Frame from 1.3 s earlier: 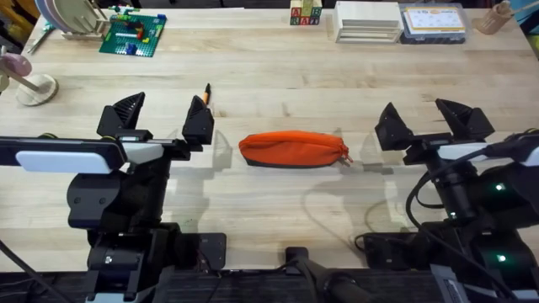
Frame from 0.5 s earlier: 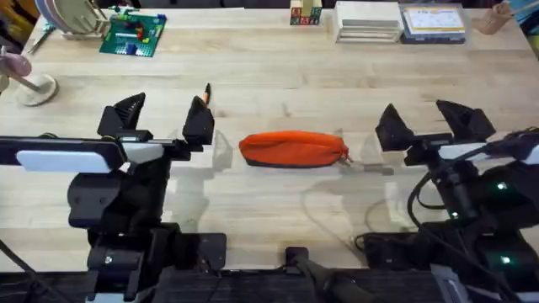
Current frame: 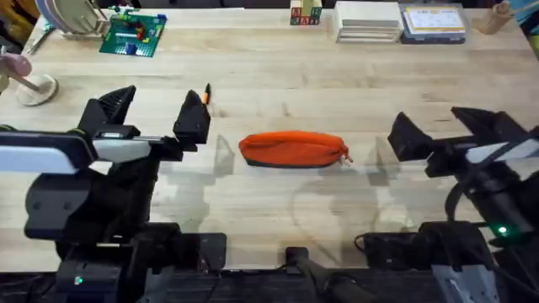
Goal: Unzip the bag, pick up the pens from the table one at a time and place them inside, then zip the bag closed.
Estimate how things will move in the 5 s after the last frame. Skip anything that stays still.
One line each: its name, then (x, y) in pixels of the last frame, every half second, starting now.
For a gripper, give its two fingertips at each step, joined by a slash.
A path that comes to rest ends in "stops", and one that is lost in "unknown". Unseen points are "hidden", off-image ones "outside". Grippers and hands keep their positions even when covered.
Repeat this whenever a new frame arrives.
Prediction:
robot's left gripper: (135, 89)/(188, 91) (134, 65)/(189, 68) (149, 43)/(200, 46) (157, 32)/(207, 34) (186, 54)/(230, 71) (223, 97)/(243, 143) (232, 94)/(241, 149) (235, 103)/(242, 151) (245, 118)/(244, 158) (252, 116)/(250, 152) (259, 121)/(255, 156)
robot's right gripper: (405, 111)/(456, 107) (422, 82)/(480, 77) (423, 70)/(479, 67) stops

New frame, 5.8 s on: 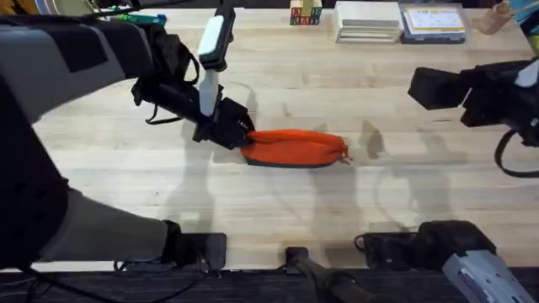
robot's right gripper: (422, 68)/(479, 64) (414, 73)/(469, 68) (393, 107)/(441, 88) (380, 122)/(421, 100) (355, 144)/(383, 119) (338, 163)/(359, 136) (335, 161)/(354, 134) (335, 159)/(355, 133) (337, 159)/(352, 139) (344, 149)/(344, 149) (348, 129)/(348, 129)

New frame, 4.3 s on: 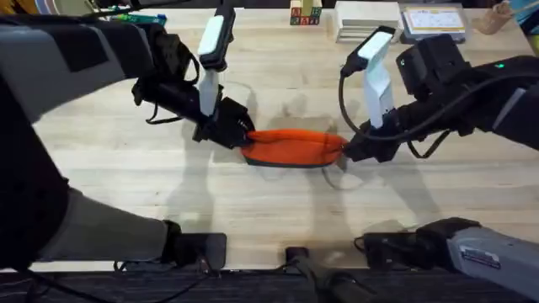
robot's left gripper: (257, 138)/(257, 138) (257, 137)/(257, 138) (257, 137)/(257, 137) (257, 137)/(257, 137) (257, 137)/(257, 137) (257, 137)/(257, 137) (257, 137)/(257, 137) (257, 136)/(257, 136) (259, 119)/(256, 154) (258, 111)/(255, 147) (247, 87)/(246, 131)
robot's right gripper: (344, 149)/(345, 148) (347, 132)/(347, 132) (336, 134)/(336, 134) (314, 129)/(314, 129) (292, 126)/(292, 126) (265, 124)/(265, 124) (266, 136)/(270, 118) (283, 155)/(293, 110) (290, 155)/(301, 110) (302, 142)/(315, 98) (315, 139)/(328, 95)

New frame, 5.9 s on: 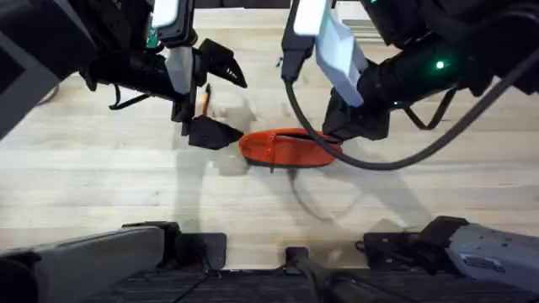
robot's left gripper: (247, 87)/(246, 131) (247, 87)/(246, 131) (247, 86)/(246, 131) (247, 86)/(246, 131) (247, 86)/(246, 131) (247, 86)/(246, 130) (247, 86)/(246, 130) (246, 85)/(246, 130) (219, 62)/(233, 99) (190, 68)/(217, 88) (182, 89)/(215, 99)
robot's right gripper: (322, 124)/(322, 123) (321, 129)/(321, 129) (313, 138)/(313, 138) (302, 138)/(302, 138) (302, 146)/(302, 134) (302, 160)/(302, 122) (302, 157)/(302, 119) (316, 131)/(332, 82) (361, 102)/(400, 58) (371, 95)/(413, 54) (371, 95)/(413, 54)

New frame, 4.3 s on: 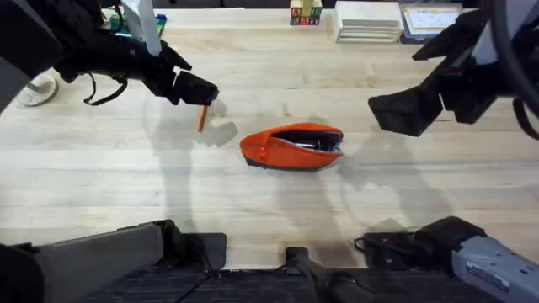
orange pen with black cap: (204, 108) (204, 108) (204, 108) (204, 108) (204, 108) (204, 108) (201, 107) (209, 95) (244, 74) (277, 84) (300, 106)
robot's left gripper: (192, 67)/(218, 88) (178, 77)/(210, 90) (189, 97)/(222, 105) (192, 98)/(223, 104) (190, 100)/(222, 107) (184, 103)/(217, 109) (200, 105)/(200, 105) (204, 104)/(204, 104) (253, 65)/(253, 65) (275, 75)/(275, 75) (301, 108)/(301, 108)

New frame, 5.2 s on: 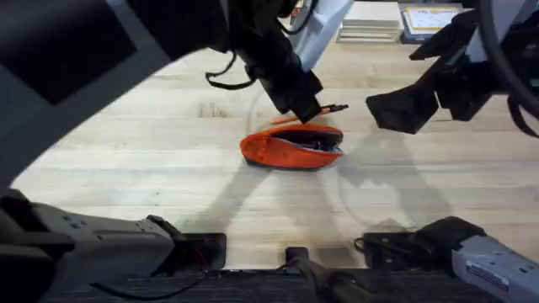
orange pen with black cap: (309, 114) (326, 120) (325, 145) (315, 136) (307, 140) (301, 141) stops
robot's left gripper: (311, 113)/(311, 113) (326, 118)/(326, 119) (327, 142)/(327, 142) (319, 133)/(319, 133) (303, 144)/(303, 144) (291, 123)/(308, 155) (290, 120)/(308, 154) (260, 100)/(285, 134) (234, 105)/(261, 135) (233, 91)/(258, 122) (237, 103)/(251, 141)

